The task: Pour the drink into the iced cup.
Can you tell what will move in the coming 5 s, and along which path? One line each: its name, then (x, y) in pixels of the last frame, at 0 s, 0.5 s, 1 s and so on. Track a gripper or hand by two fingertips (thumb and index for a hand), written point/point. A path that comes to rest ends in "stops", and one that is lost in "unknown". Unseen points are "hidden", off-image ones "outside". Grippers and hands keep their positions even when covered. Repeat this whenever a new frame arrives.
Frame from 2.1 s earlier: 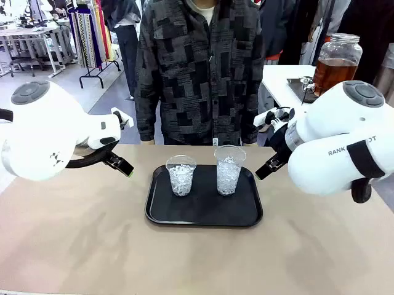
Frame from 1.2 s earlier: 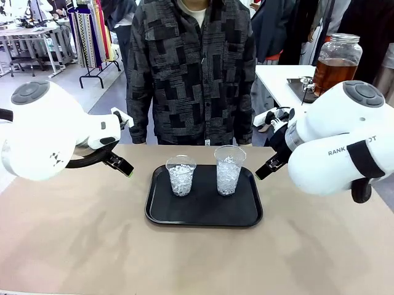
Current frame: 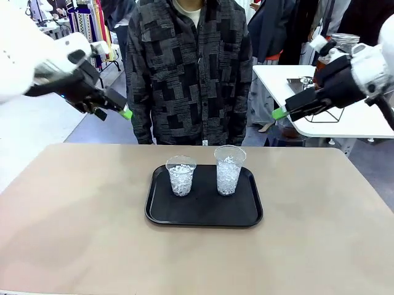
hand on the left: outside outside outside (156, 149)/(151, 154) (156, 149)/(151, 154) (158, 149)/(153, 154) (163, 148)/(158, 154) (170, 147)/(165, 152) (174, 145)/(170, 149) (175, 143)/(171, 145) (174, 143)/(169, 145)
hand on the right: outside outside outside (229, 149)/(233, 154) (231, 150)/(236, 155) (233, 149)/(237, 154) (243, 147)/(247, 151) (257, 123)/(258, 125) (236, 104)/(233, 113) (193, 133)/(187, 152) (193, 137)/(187, 156)
robot's left gripper: (130, 119)/(107, 118) (116, 106)/(102, 121) (117, 118)/(106, 134) (115, 118)/(104, 135) (98, 107)/(95, 131) (105, 111)/(104, 136) stops
robot's right gripper: (290, 119)/(272, 117) (288, 127)/(281, 109) (283, 137)/(276, 118) (286, 139)/(279, 119) (287, 140)/(288, 113) (285, 146)/(287, 117) stops

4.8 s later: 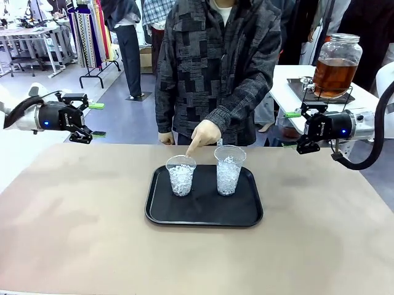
hand on the right: (192, 137)/(187, 156) (194, 136)/(188, 155) (195, 136)/(189, 155) (196, 135)/(190, 152) (195, 135)/(189, 151) (195, 135)/(188, 151) (195, 135)/(188, 152) (195, 136)/(188, 153) (194, 136)/(186, 155) (193, 137)/(186, 155) (199, 129)/(192, 144)
robot's left gripper: (104, 109)/(106, 134) (104, 110)/(108, 131) (109, 126)/(114, 136) (108, 125)/(113, 134) (117, 142)/(124, 133) (120, 154)/(125, 140) (120, 154)/(126, 140) (135, 166)/(140, 150) (150, 174)/(153, 158) (157, 180)/(161, 164) (163, 182)/(168, 166)

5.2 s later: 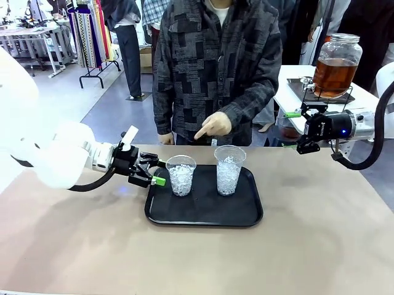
short clear plastic cup with ice: (181, 176) (181, 176) (181, 176) (181, 176) (181, 176) (182, 175) (184, 161) (185, 138) (186, 125) (187, 111) (187, 106)
hand on the right: (203, 125)/(195, 138) (243, 142)/(247, 146) (254, 147)/(258, 151) (256, 147)/(259, 152) (256, 147)/(259, 152) (256, 147)/(259, 152) (256, 147)/(259, 152) (255, 147)/(259, 151) (251, 138)/(254, 143) (246, 128)/(249, 135) (218, 85)/(227, 104)
robot's left gripper: (165, 183)/(169, 167) (169, 184)/(174, 168) (173, 187)/(179, 170) (178, 187)/(183, 170) (183, 188)/(188, 172) (186, 186)/(190, 173) (188, 183)/(191, 173) (192, 148)/(193, 139) (194, 111)/(194, 105) stops

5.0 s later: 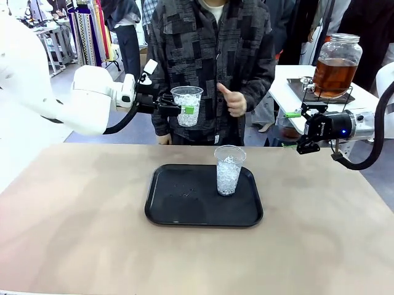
short clear plastic cup with ice: (187, 106) (187, 106) (187, 106) (187, 106) (186, 106) (186, 105) (188, 104) (189, 105) (190, 102) (190, 101) (212, 102)
hand on the left: (171, 144)/(166, 147) (171, 143)/(166, 145) (173, 142)/(169, 144) (177, 141)/(174, 144) (175, 144)/(171, 146) (174, 143)/(170, 146) (175, 143)/(171, 146) (176, 144)/(172, 146) (176, 144)/(172, 146) (174, 143)/(170, 146) (173, 146)/(168, 150)
hand on the right: (218, 85)/(227, 104) (182, 87)/(188, 103) (180, 91)/(179, 100) (179, 91)/(179, 99) (179, 90)/(179, 99) (178, 90)/(178, 98) (180, 89)/(181, 96) (184, 91)/(184, 97) (185, 90)/(186, 95) (183, 88)/(186, 94) (204, 90)/(211, 98)
robot's left gripper: (194, 112)/(194, 106) (194, 112)/(194, 106) (194, 112)/(194, 106) (194, 112)/(194, 106) (194, 112)/(194, 106) (192, 112)/(193, 105) (180, 114)/(181, 105) (149, 126)/(151, 115) (130, 135)/(134, 123) stops

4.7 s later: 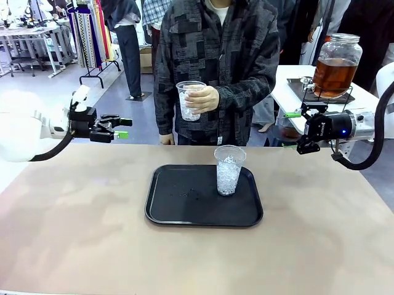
short clear plastic cup with ice: (191, 100) (225, 104) (268, 103) (291, 104) (300, 100) stops
hand on the left: (174, 144)/(169, 146) (172, 147)/(167, 152) (210, 146)/(206, 151) (295, 85)/(298, 84) (311, 76)/(314, 73) (313, 74)/(317, 71) (317, 77)/(321, 73) (318, 78)/(322, 73) (318, 77)/(322, 72) (319, 76)/(323, 71) (313, 76)/(317, 72)
hand on the right: (185, 87)/(188, 94) (217, 92)/(227, 101) (259, 94)/(277, 94) (284, 96)/(298, 95) (294, 96)/(306, 92) stops

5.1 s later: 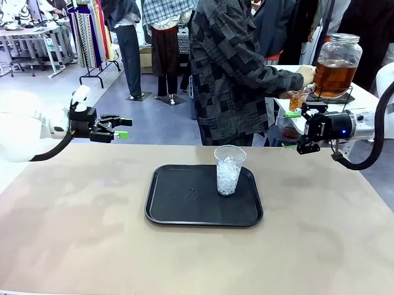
short clear plastic cup with ice: (299, 100) (289, 98) (286, 77) (304, 76) (308, 80) stops
hand on the left: (312, 76)/(315, 72) (315, 76)/(316, 69) (286, 108)/(286, 114) (271, 122)/(269, 128) (262, 130)/(259, 136) (255, 138)/(252, 144) (242, 147)/(237, 152) (236, 148)/(231, 153) (219, 147)/(215, 153) (194, 147)/(190, 152) (187, 145)/(182, 150)
hand on the right: (292, 96)/(304, 92) (281, 94)/(294, 90) (286, 73)/(293, 68) (307, 75)/(312, 70) (310, 78)/(315, 73) (307, 78)/(313, 74) outside outside outside outside (249, 140)/(250, 143)

